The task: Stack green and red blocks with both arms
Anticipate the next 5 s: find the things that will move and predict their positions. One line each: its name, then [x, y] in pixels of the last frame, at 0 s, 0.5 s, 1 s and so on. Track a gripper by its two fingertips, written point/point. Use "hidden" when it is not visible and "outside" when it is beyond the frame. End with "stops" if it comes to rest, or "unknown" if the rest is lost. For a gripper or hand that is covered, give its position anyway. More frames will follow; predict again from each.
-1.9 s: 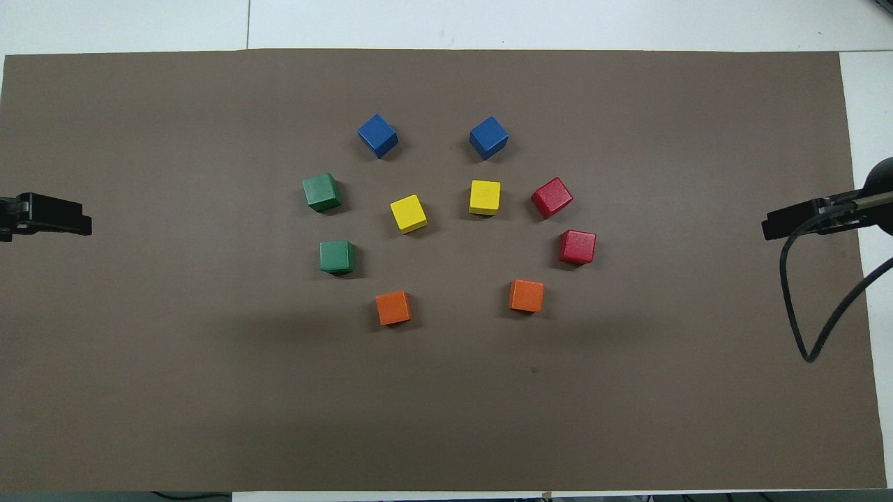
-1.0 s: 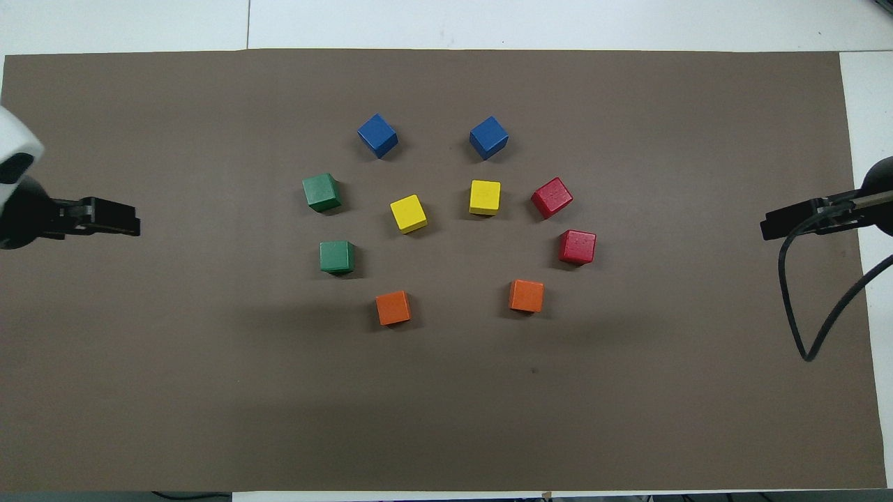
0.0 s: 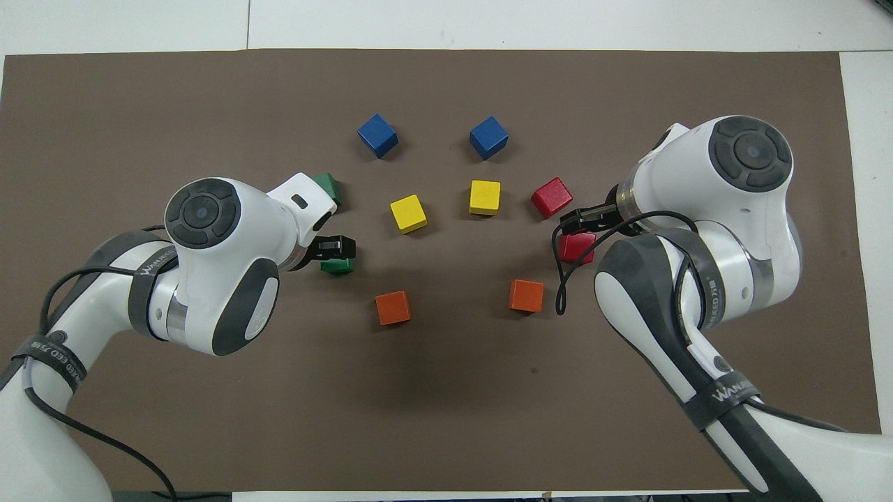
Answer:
green block: [335, 257] [335, 257] [335, 257] [318, 244] [173, 245] [101, 254] [111, 255] stops
red block: [578, 247] [578, 247] [578, 247] [578, 247] [587, 244] [683, 184] [708, 201] [712, 213] stops
robot's left gripper: [339, 249]/[287, 251] [364, 255]/[316, 259] [358, 258]/[326, 261] [331, 243]/[303, 246] [190, 237]/[160, 241] [116, 259]/[87, 261] [126, 259]/[98, 261] [129, 259]/[99, 261] [123, 245]/[73, 247] [199, 185]/[144, 193] [303, 175]/[251, 188]
robot's right gripper: [627, 218]/[573, 227] [616, 236]/[565, 242] [605, 251]/[555, 254] [607, 258]/[558, 257] [599, 256]/[558, 255] [698, 182]/[666, 184] [746, 197]/[717, 203] [727, 211]/[699, 217] [725, 219]/[697, 225] [726, 216]/[693, 223] [761, 191]/[707, 199]

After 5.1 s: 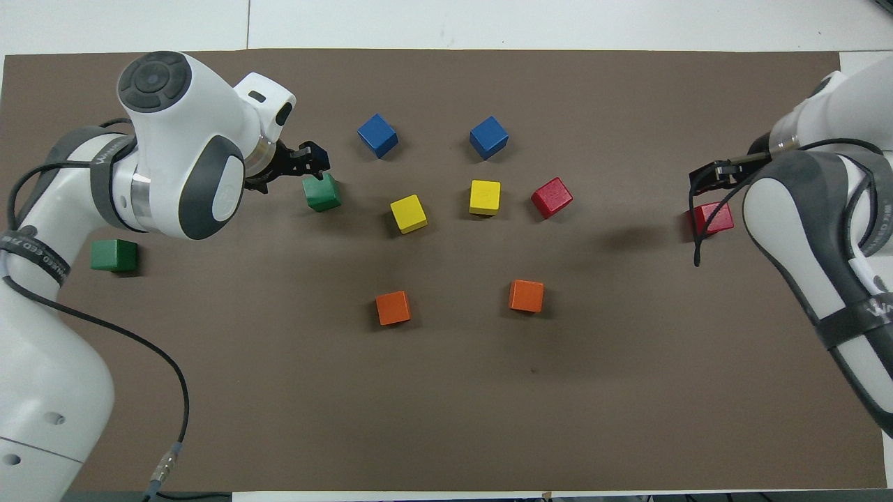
green block: [321, 192] [321, 192] [321, 193] [273, 201] [164, 214] [92, 232] [80, 245] [85, 247] stops
red block: [551, 198] [551, 198] [551, 198] [551, 198] hidden hidden [551, 198] [560, 194] [675, 190] [731, 205] [734, 209]
robot's left gripper: [313, 172]/[263, 186] [334, 166]/[287, 180] [339, 182]/[303, 193] [328, 185]/[302, 192] [194, 189]/[162, 191] [93, 232]/[63, 229] [97, 243]/[68, 241] [104, 246]/[74, 244] [106, 244]/[74, 242] [112, 244]/[61, 240] [81, 216]/[25, 210]
robot's right gripper: [755, 183]/[698, 190] [612, 179]/[555, 186] [578, 162]/[527, 178] [578, 159]/[536, 190] [582, 165]/[541, 196] [573, 176]/[534, 205] [567, 182]/[529, 210] [560, 193]/[538, 209] [706, 174]/[673, 180] [746, 201]/[715, 203] [739, 209]/[709, 213]

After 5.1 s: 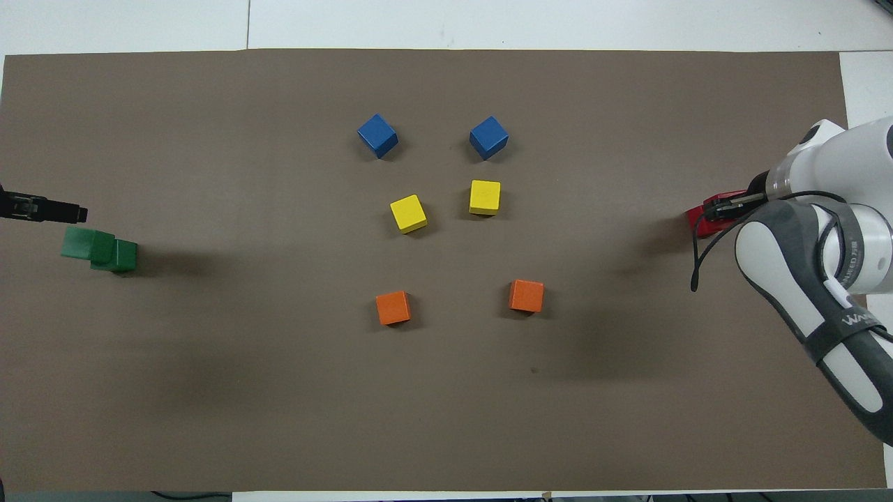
robot's left gripper: [76, 213]/[20, 206] [54, 205]/outside [40, 209]/outside [40, 229]/outside [59, 236]/outside [57, 231]/outside [51, 215]/outside [53, 213]/outside stops
robot's right gripper: [740, 209]/[710, 214] [737, 214]/[708, 220] [740, 219]/[711, 225] [743, 220]/[714, 227] [741, 216]/[711, 222] [740, 215]/[711, 221] [737, 214]/[707, 221] [736, 214]/[707, 221] [744, 212]/[705, 221] [762, 203]/[709, 215] [799, 203]/[732, 211]

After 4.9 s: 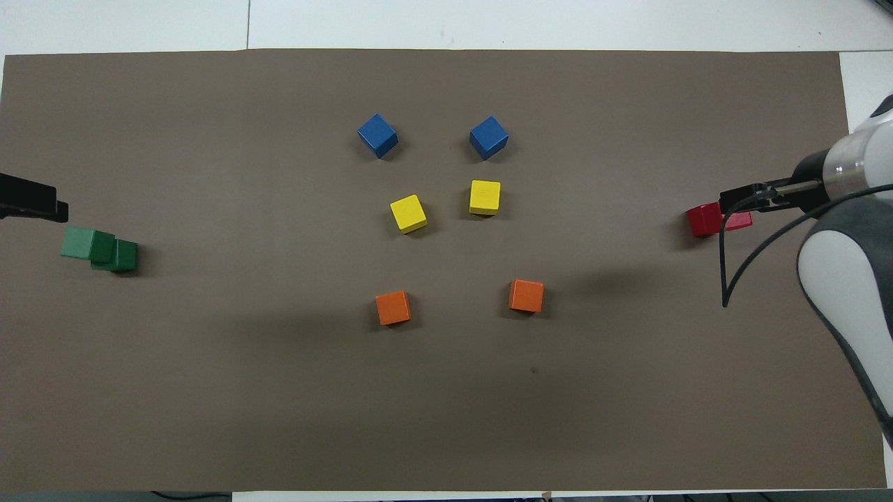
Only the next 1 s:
robot's right gripper: [788, 198]/[724, 205] [865, 216]/[787, 224] [860, 207]/[784, 214]

